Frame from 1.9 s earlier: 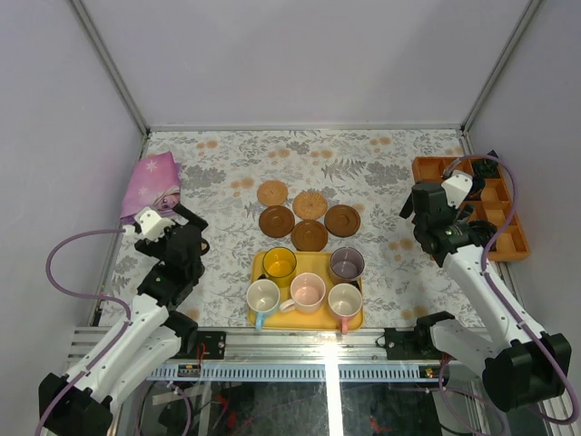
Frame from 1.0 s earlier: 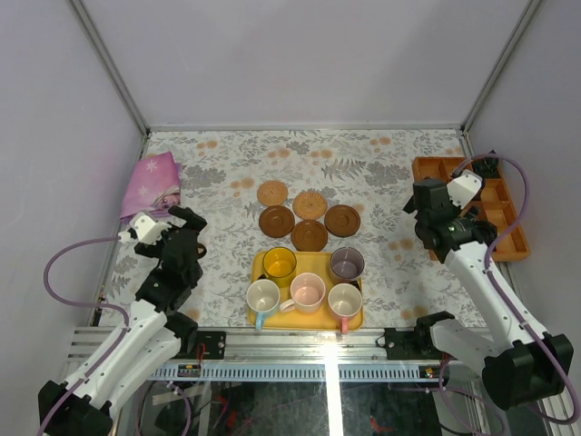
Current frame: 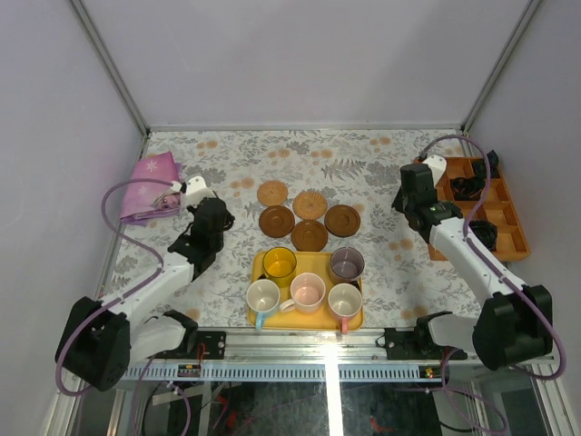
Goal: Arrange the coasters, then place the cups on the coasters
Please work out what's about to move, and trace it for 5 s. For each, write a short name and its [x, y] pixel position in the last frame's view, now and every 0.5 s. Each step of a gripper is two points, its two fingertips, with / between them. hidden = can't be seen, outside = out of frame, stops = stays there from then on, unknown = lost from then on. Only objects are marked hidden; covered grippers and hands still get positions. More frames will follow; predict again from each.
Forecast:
dark brown wooden coaster: [277, 222] [277, 222] [277, 222] [277, 222] [271, 218] [255, 213] [236, 210] stops
dark brown wooden coaster: [342, 221] [342, 221] [342, 221] [342, 221] [344, 219] [356, 210] [370, 204] stops
robot's left gripper: [220, 203]/[220, 203] [246, 216]/[246, 216] [269, 216]/[269, 216] [276, 220]/[276, 220] [265, 214]/[265, 214] [249, 210]/[249, 210] [227, 203]/[227, 203] [233, 191]/[233, 191] [265, 183]/[265, 183] [278, 186]/[279, 186] [276, 195]/[277, 195]
robot's right gripper: [402, 199]/[402, 199] [373, 211]/[373, 211] [350, 214]/[350, 214] [342, 217]/[342, 217] [346, 216]/[346, 216] [360, 206]/[360, 206] [374, 199]/[374, 199] [373, 191]/[373, 191] [337, 188]/[337, 188] [314, 192]/[314, 192] [305, 204]/[305, 204]

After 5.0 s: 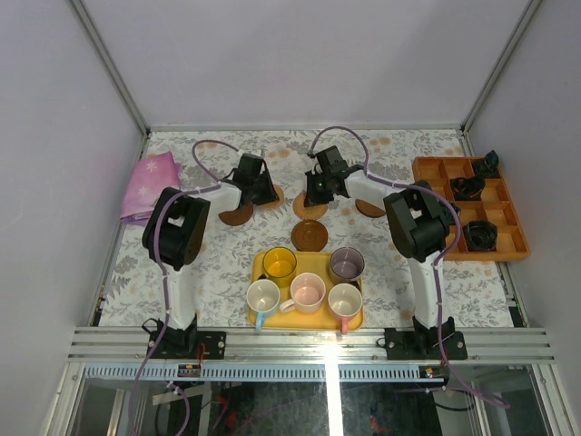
light woven coaster: [310, 204] [319, 204] [329, 203] [335, 203] stops
dark brown wooden coaster: [310, 236] [310, 236] [310, 236] [310, 236] [310, 236] [308, 234] [302, 220] [298, 207] [303, 197] stops
robot's left gripper: [276, 197]/[277, 196] [278, 203]/[279, 203] [278, 203]/[279, 203] [276, 200]/[277, 200] [262, 204]/[263, 203] [237, 208]/[237, 208] [241, 206]/[241, 206] [239, 196]/[239, 196] [236, 192]/[236, 192] [237, 192]/[237, 192] [238, 175]/[238, 175]
robot's right gripper: [305, 205]/[305, 205] [313, 201]/[313, 201] [327, 198]/[327, 198] [332, 199]/[332, 199] [321, 216]/[321, 216] [309, 229]/[309, 229] [299, 215]/[299, 215] [296, 203]/[296, 203] [306, 193]/[306, 193] [306, 193]/[306, 193] [311, 178]/[311, 178]

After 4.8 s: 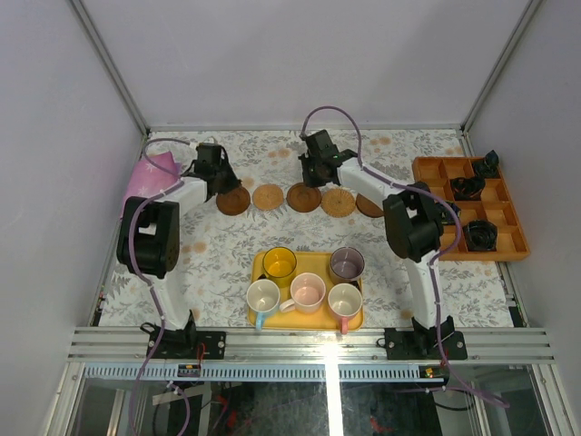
robot's left gripper: [238, 181]/[238, 181] [243, 182]/[243, 182] [248, 188]/[248, 188] [248, 186]/[248, 186] [248, 187]/[248, 187] [247, 190]/[247, 190] stops
robot's right gripper: [306, 185]/[306, 185] [332, 194]/[332, 194] [338, 201]/[338, 201] [340, 198]/[340, 198] [341, 196]/[341, 196] [346, 178]/[346, 178] [363, 194]/[363, 194] [379, 196]/[379, 196] [380, 198]/[380, 198] stops

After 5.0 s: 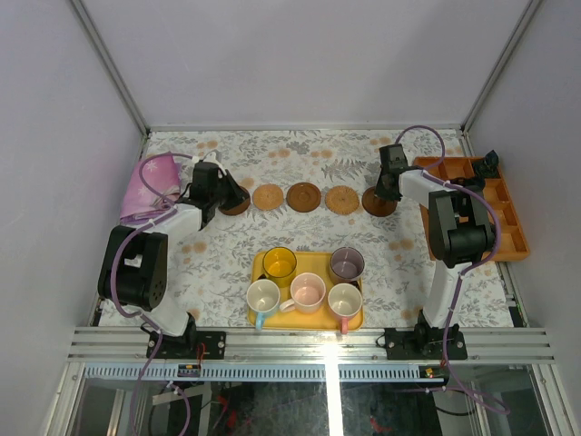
robot's left gripper: [249, 194]/[249, 194] [249, 195]/[249, 195] [249, 195]/[249, 195] [243, 188]/[243, 188] [220, 174]/[220, 174] [223, 188]/[223, 188] [217, 184]/[217, 184] [237, 197]/[242, 196] [234, 216]/[252, 213] stops
robot's right gripper: [383, 197]/[383, 197] [383, 197]/[383, 197] [379, 193]/[379, 193] [382, 158]/[382, 158] [397, 119]/[409, 122] [400, 122]/[421, 128] [395, 126]/[426, 135] [388, 160]/[414, 167] [364, 248]/[383, 249] [355, 255]/[371, 255] [352, 253]/[365, 253]

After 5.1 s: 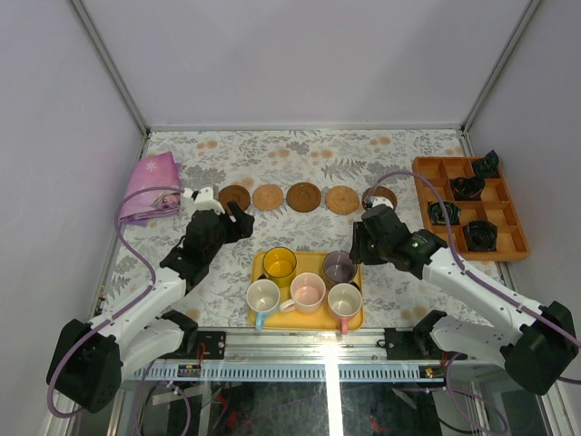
purple mug: [340, 269] [340, 269] [342, 265] [342, 263] [342, 263] [341, 262] [341, 262] [339, 261] [335, 260] [326, 260] [325, 260]
robot's right gripper: [350, 256]/[362, 255] [349, 267]/[356, 267] [356, 261]/[357, 261] [347, 253]/[363, 248] [356, 265]/[373, 262] [356, 276]/[372, 273] [352, 279]/[368, 277] [350, 280]/[365, 277] [350, 280]/[362, 277] [343, 276]/[363, 270] [340, 268]/[362, 258]

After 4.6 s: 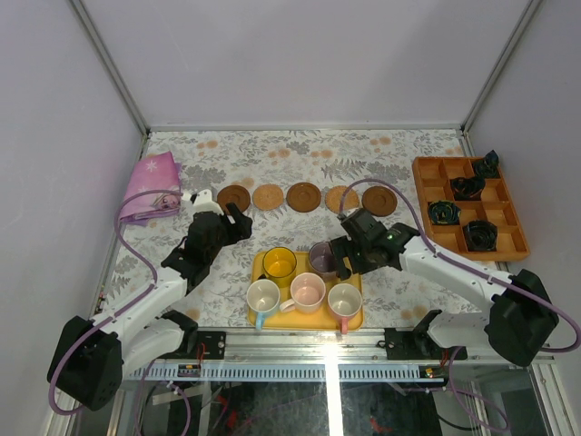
purple mug: [325, 260] [325, 260] [325, 260] [324, 259] [327, 249] [336, 228] hidden [379, 181] [382, 184] [382, 189] [382, 190]
robot's right gripper: [340, 275]/[366, 266] [340, 271]/[359, 261] [337, 278]/[354, 269] [338, 278]/[346, 274] [338, 278]/[342, 276] [346, 254]/[351, 252] [359, 224]/[364, 222] [381, 196]/[386, 195] [381, 202]/[386, 202] [383, 205]/[388, 205] [383, 206]/[388, 206]

